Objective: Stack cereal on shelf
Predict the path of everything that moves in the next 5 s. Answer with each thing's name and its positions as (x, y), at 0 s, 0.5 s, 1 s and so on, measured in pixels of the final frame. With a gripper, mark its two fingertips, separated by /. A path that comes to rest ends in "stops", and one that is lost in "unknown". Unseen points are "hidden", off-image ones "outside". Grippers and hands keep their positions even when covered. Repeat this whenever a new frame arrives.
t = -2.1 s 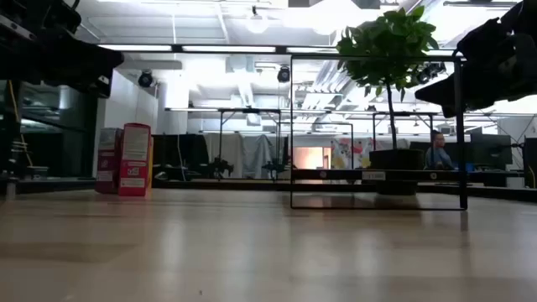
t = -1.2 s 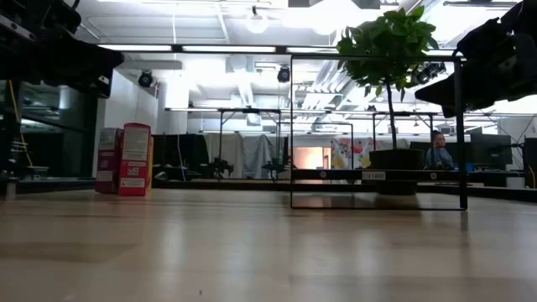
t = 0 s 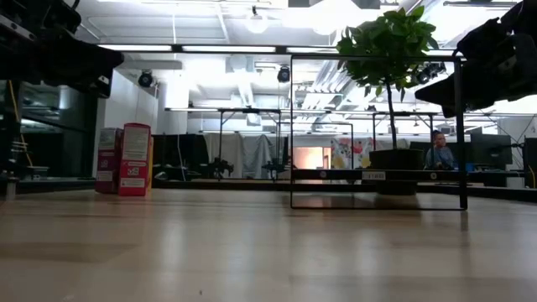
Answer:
robot's left gripper: (122, 59)/(122, 59) (122, 59)/(122, 59) (122, 59)/(122, 59) (122, 59)/(122, 59) (123, 55)/(122, 55) (153, 41)/(150, 37) (167, 82)/(174, 77) (142, 90)/(155, 86) (144, 91)/(154, 89) (159, 85)/(158, 83) (160, 79)/(141, 86)

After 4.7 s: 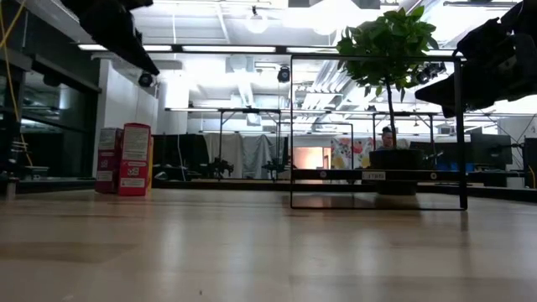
red cereal box: (134, 159) (134, 159) (134, 159) (135, 159) (141, 158) (171, 141) (247, 105) (284, 125) (289, 130) (292, 125) (297, 109)
robot's left gripper: (159, 74)/(155, 72) (150, 98)/(120, 108) (153, 120)/(115, 129) (157, 137)/(121, 144) (151, 140)/(130, 144) (171, 120)/(158, 124) (243, 100)/(235, 107) (284, 114)/(276, 121) (279, 124)/(272, 131) (285, 114)/(279, 121) (285, 110)/(279, 116)
robot's right gripper: (416, 97)/(416, 97) (416, 97)/(416, 97) (416, 97)/(416, 97) (416, 97)/(416, 97) (416, 97)/(416, 97) (416, 97)/(416, 97) (416, 97)/(416, 97) (416, 97)/(416, 97) (416, 97)/(416, 97) (416, 97)/(416, 97) (418, 27)/(418, 27)

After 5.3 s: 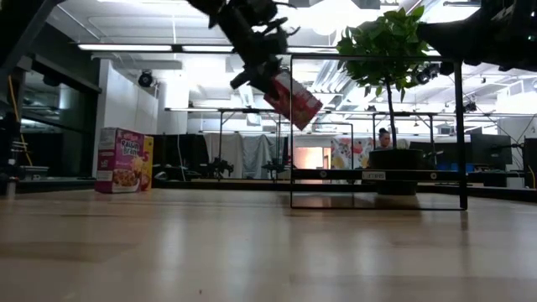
red cereal box: (293, 101) (294, 123) (290, 129) (292, 136) (295, 143) (301, 145) (303, 145) stops
robot's left gripper: (285, 93)/(279, 99) (286, 112)/(278, 117) (285, 117)/(276, 121) (286, 129)/(277, 134) (291, 126)/(279, 133) (302, 119)/(288, 129) (299, 115)/(286, 125) (293, 84)/(289, 92) (283, 136)/(283, 136) (295, 139)/(295, 139) (292, 144)/(292, 144)
robot's right gripper: (416, 31)/(416, 31) (414, 39)/(414, 39) (413, 47)/(413, 47) (413, 47)/(413, 47) (413, 47)/(413, 47) (412, 48)/(412, 48) (411, 48)/(411, 48) (410, 53)/(410, 53) (410, 57)/(410, 57) stops

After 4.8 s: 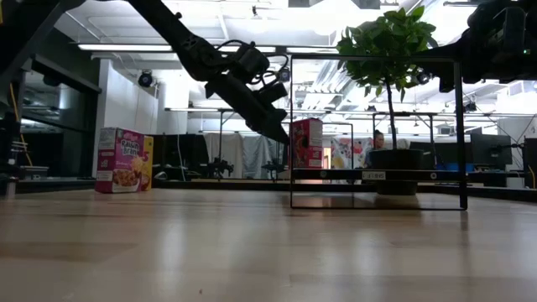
robot's left gripper: (290, 143)/(290, 143) (291, 146)/(291, 146) (293, 140)/(293, 140) (296, 130)/(296, 130) (282, 97)/(282, 97) (244, 75)/(244, 74) (205, 62)/(214, 59) (178, 73)/(192, 70) (124, 113)/(140, 116) (113, 124)/(129, 130) (116, 140)/(133, 143)
robot's right gripper: (409, 60)/(409, 60) (409, 59)/(409, 59) (408, 60)/(408, 60) (408, 61)/(408, 61) (397, 75)/(397, 75) (380, 77)/(380, 77) (380, 75)/(380, 75) (380, 76)/(380, 76) stops

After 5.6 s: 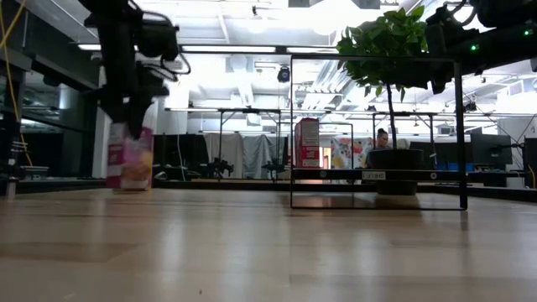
purple Raisin Bran cereal box: (130, 156) (236, 101) (311, 102) (331, 119) (325, 129) (322, 134) (323, 136) stops
robot's left gripper: (128, 136)/(137, 137) (231, 67)/(235, 64) (319, 84)/(320, 82) (324, 98)/(325, 97) (325, 111)/(326, 111) (326, 109)/(328, 109) (322, 95)/(325, 95) (314, 90)/(314, 87) (303, 87)/(303, 87) (314, 144)/(314, 144) (300, 150)/(300, 150)

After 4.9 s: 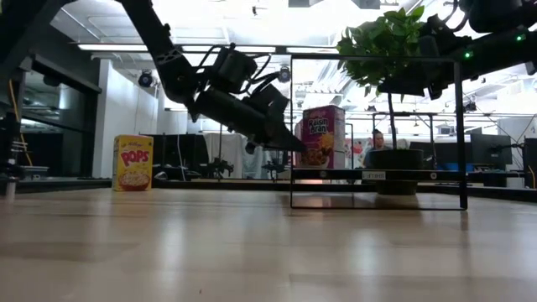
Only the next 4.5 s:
robot's left gripper: (304, 149)/(304, 149) (291, 147)/(291, 147) (298, 148)/(298, 148) (301, 144)/(301, 144) (318, 148)/(318, 148) (318, 149)/(318, 149) (315, 150)/(315, 150) (316, 149)/(316, 149) stops
robot's right gripper: (377, 90)/(377, 90) (374, 98)/(374, 98) (359, 133)/(359, 133) (343, 155)/(343, 155) (340, 149)/(340, 149) stops

